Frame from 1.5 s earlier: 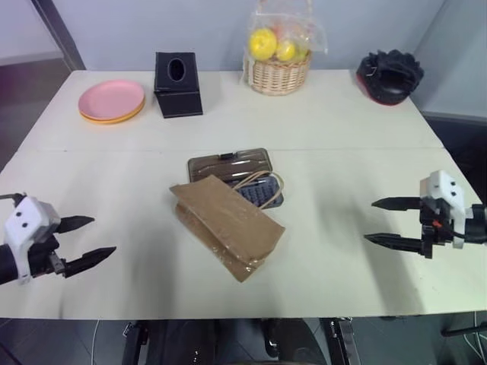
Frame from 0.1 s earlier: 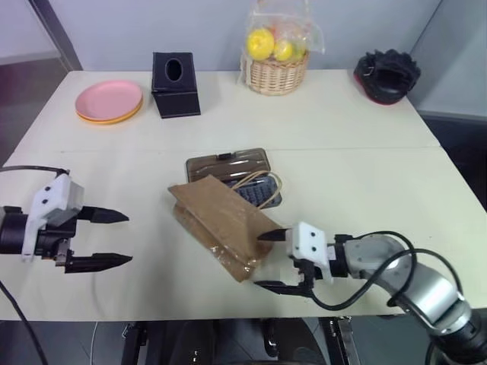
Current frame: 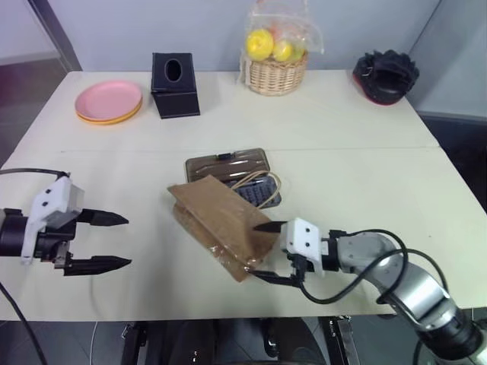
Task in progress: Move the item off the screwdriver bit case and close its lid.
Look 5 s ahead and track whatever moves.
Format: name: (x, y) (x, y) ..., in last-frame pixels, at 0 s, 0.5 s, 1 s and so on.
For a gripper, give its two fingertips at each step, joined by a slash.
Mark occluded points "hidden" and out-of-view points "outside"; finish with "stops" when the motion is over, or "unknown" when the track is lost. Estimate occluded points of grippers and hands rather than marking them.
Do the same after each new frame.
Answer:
brown paper bag: (228, 224) (277, 203) (326, 181) (367, 164) (368, 166) stops
screwdriver bit case: (234, 182) (232, 183) (231, 183) (230, 183) (232, 183) (235, 183) (238, 187) (244, 209) (250, 230) (246, 243) (240, 240)
left gripper: (129, 222)/(132, 261) (149, 213)/(152, 251) (168, 203)/(171, 241) (184, 196)/(186, 233) (190, 180)/(197, 211) (196, 163)/(207, 188) (204, 159)/(212, 174) (213, 176)/(217, 186) (222, 193)/(221, 197) (224, 201)/(224, 204) (212, 193)/(210, 206)
right gripper: (253, 228)/(248, 271) (305, 213)/(302, 242) (357, 198)/(357, 213) (396, 189)/(397, 192) (375, 191)/(374, 211) (354, 194)/(350, 230) (343, 195)/(336, 242) (347, 199)/(340, 246) (351, 202)/(344, 249) (347, 210)/(342, 257) (342, 208)/(339, 252)

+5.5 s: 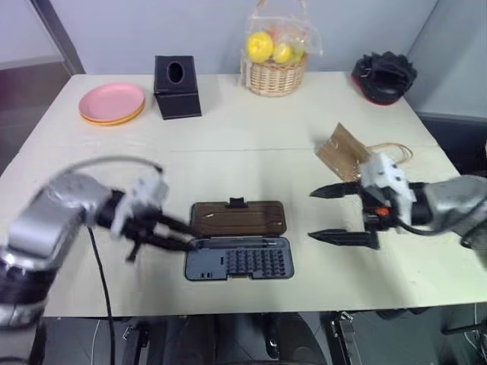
screwdriver bit case: (240, 240) (240, 240) (240, 240) (240, 240) (240, 240) (242, 240) (241, 241) (243, 241) (246, 240) (249, 240) (252, 243)
left gripper: (202, 234)/(196, 249) (212, 262)/(210, 265) (215, 262)/(213, 266) (215, 265)/(214, 268) (215, 265)/(214, 269) (219, 265)/(218, 268) (220, 265)/(218, 268) (199, 157)/(198, 161) (212, 183)/(211, 187) (222, 200)/(221, 203) (237, 205)/(235, 208)
right gripper: (309, 195)/(307, 234) (269, 185)/(264, 215) (265, 194)/(267, 207) (263, 201)/(263, 205) (263, 200)/(264, 204) (273, 199)/(275, 202) (274, 203)/(275, 206) (277, 203)/(277, 206) (279, 200)/(280, 203) (284, 192)/(282, 209) (327, 206)/(316, 236)

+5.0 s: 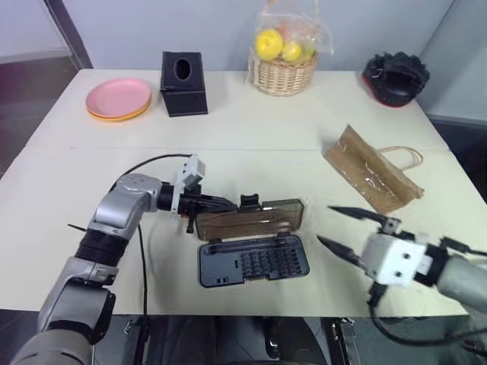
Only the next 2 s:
screwdriver bit case: (252, 243) (251, 258) (253, 259) (253, 252) (255, 246)
left gripper: (237, 205)/(235, 208) (237, 247)/(234, 251) (246, 219)/(244, 223) (257, 228)/(254, 231) (259, 222)/(257, 226)
right gripper: (327, 206)/(316, 236) (309, 278)/(309, 282) (248, 284)/(248, 288) (252, 276)/(252, 279) (253, 267)/(254, 271)

